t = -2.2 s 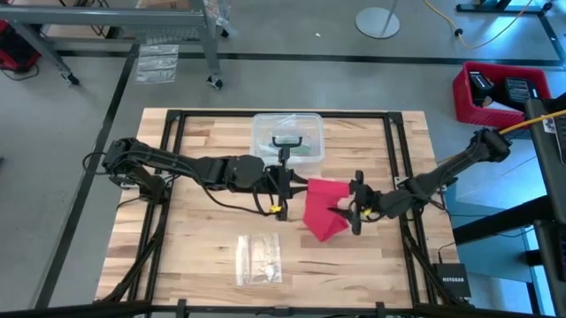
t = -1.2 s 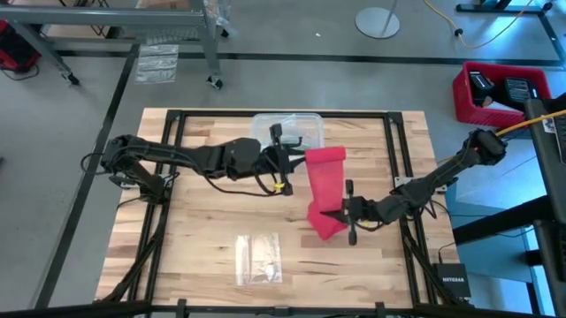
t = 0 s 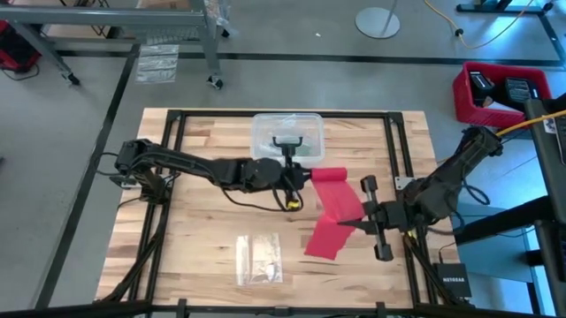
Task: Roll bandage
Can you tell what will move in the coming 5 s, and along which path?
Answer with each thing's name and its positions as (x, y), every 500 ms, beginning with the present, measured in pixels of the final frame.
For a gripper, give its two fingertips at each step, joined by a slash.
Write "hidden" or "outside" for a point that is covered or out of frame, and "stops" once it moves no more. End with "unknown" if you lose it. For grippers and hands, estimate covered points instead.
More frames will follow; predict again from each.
red bandage: (333, 205) (340, 204) (337, 191) (337, 184) (340, 181) (334, 198) (334, 197) (337, 181) (339, 180) (330, 199) (321, 217)
robot's left gripper: (317, 170)/(317, 171) (319, 197)/(319, 198) (319, 204)/(319, 204) (318, 207)/(318, 208) (326, 213)/(326, 213) (322, 214)/(322, 215) (322, 212)/(322, 212) (322, 211)/(322, 211) (322, 216)/(322, 217) (318, 222)/(318, 223) (305, 229)/(305, 230)
robot's right gripper: (339, 225)/(339, 224) (349, 194)/(349, 194) (343, 161)/(343, 160) (333, 132)/(333, 132) (332, 130)/(340, 124) (329, 170)/(334, 161) (338, 184)/(342, 176) (335, 146)/(342, 137) (341, 120)/(351, 113) (334, 155)/(342, 148) (346, 160)/(352, 153)

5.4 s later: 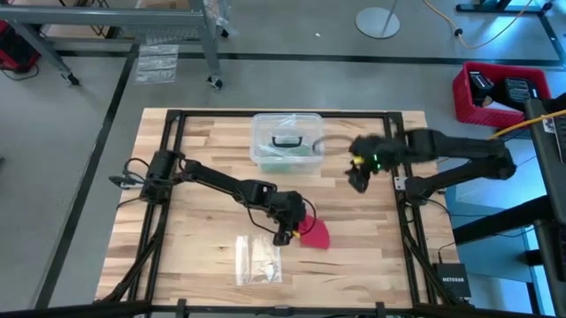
red bandage: (314, 231) (319, 219) (324, 209) (328, 203) (329, 203) (321, 224) (320, 211) (319, 196) stops
robot's left gripper: (300, 227)/(300, 228) (313, 208)/(313, 209) (313, 208)/(313, 209) (312, 208)/(312, 209) (312, 215)/(312, 215) (310, 227)/(310, 228) (306, 200)/(306, 200) (305, 187)/(305, 188) stops
robot's right gripper: (346, 173)/(351, 164) (337, 215)/(339, 203) (333, 217)/(335, 206) (334, 210)/(334, 208) (350, 177)/(350, 175) (345, 182)/(349, 174) (348, 198)/(353, 183) (341, 206)/(345, 191) (337, 205)/(340, 190) (340, 204)/(343, 189) (333, 208)/(335, 192)

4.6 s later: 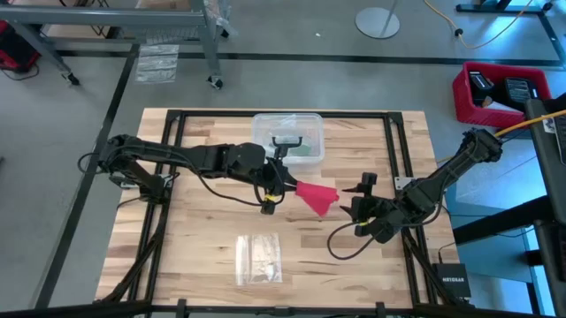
red bandage: (317, 195) (317, 195) (317, 196) (318, 197) (317, 191) (311, 179) (310, 181) (309, 185) (309, 189) (309, 193) (309, 188)
robot's left gripper: (304, 187)/(303, 188) (304, 187)/(304, 188) (305, 187)/(305, 188) (305, 189)/(305, 190) (302, 184)/(302, 185) (292, 161)/(292, 162) (293, 168)/(293, 168) (294, 173)/(294, 174) (294, 174)/(294, 175) (285, 202)/(284, 203) (292, 166)/(292, 167)
robot's right gripper: (341, 206)/(343, 191) (332, 211)/(334, 196) (334, 208)/(335, 196) (331, 207)/(333, 197) (332, 204)/(332, 203) (329, 211)/(331, 205) (331, 206)/(334, 192) (319, 198)/(323, 184) (318, 189)/(319, 186) (334, 156)/(334, 156) (318, 178)/(319, 178)

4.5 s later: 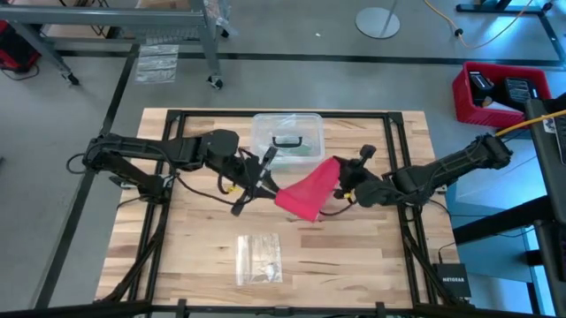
red bandage: (309, 193) (309, 188) (310, 182) (310, 176) (309, 176) (310, 172) (315, 170) (323, 183) (331, 195) (335, 198) (330, 193)
robot's left gripper: (285, 202)/(284, 203) (292, 166)/(292, 167) (292, 159)/(292, 160) (292, 159)/(291, 160) (292, 159)/(292, 159) (292, 156)/(292, 157) (295, 133)/(295, 134) (305, 127)/(305, 128) (314, 157)/(314, 158) (315, 193)/(315, 193) (313, 216)/(313, 217)
robot's right gripper: (334, 156)/(334, 156) (318, 178)/(319, 178) (313, 190)/(316, 176) (324, 200)/(325, 183) (308, 196)/(310, 181) (306, 191)/(306, 191) (309, 207)/(309, 207) (319, 232)/(319, 232) (329, 236)/(328, 236) (335, 196)/(335, 196) (324, 151)/(324, 151)

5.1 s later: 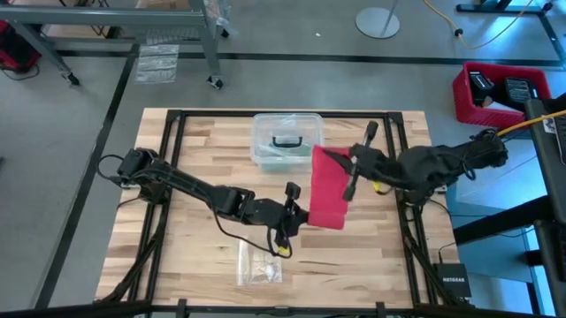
red bandage: (329, 192) (328, 187) (319, 183) (314, 176) (313, 171) (311, 171) (312, 177) (305, 186) (302, 193) (299, 200) (298, 205)
robot's left gripper: (313, 219)/(313, 220) (313, 221)/(313, 221) (303, 202)/(303, 203) (297, 187)/(297, 188) (296, 189)/(296, 190) (294, 191)/(294, 192) (294, 193)/(294, 194) (288, 203)/(288, 204) stops
robot's right gripper: (323, 146)/(323, 146) (328, 128)/(328, 128) (315, 147)/(316, 146) (310, 157)/(316, 146) (311, 143)/(318, 134) (311, 143)/(318, 137) (326, 153)/(334, 146) (316, 160)/(324, 158) (342, 133)/(348, 133) (334, 161)/(339, 158) (349, 179)/(357, 173)

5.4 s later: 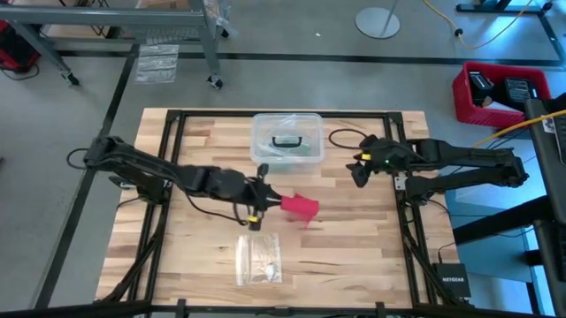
red bandage: (300, 207) (301, 188) (299, 173) (299, 173) (301, 171) (305, 169) (310, 170) (315, 182) (320, 194) (318, 193) (314, 186)
robot's left gripper: (289, 202)/(289, 203) (288, 176)/(288, 177) (284, 168)/(284, 168) (284, 170)/(284, 170) (286, 166)/(286, 167) (286, 146)/(286, 147) (291, 134)/(292, 135) (297, 144)/(297, 145) (305, 172)/(305, 173) (306, 200)/(306, 201) (305, 218)/(305, 218)
robot's right gripper: (347, 166)/(355, 158) (331, 154)/(339, 145) (326, 190)/(327, 177) (309, 189)/(311, 176) (303, 186)/(303, 183) (306, 202)/(306, 202) (312, 232)/(312, 232) (327, 255)/(327, 255) (330, 237)/(330, 237) (310, 182)/(310, 181) (306, 134)/(306, 134)

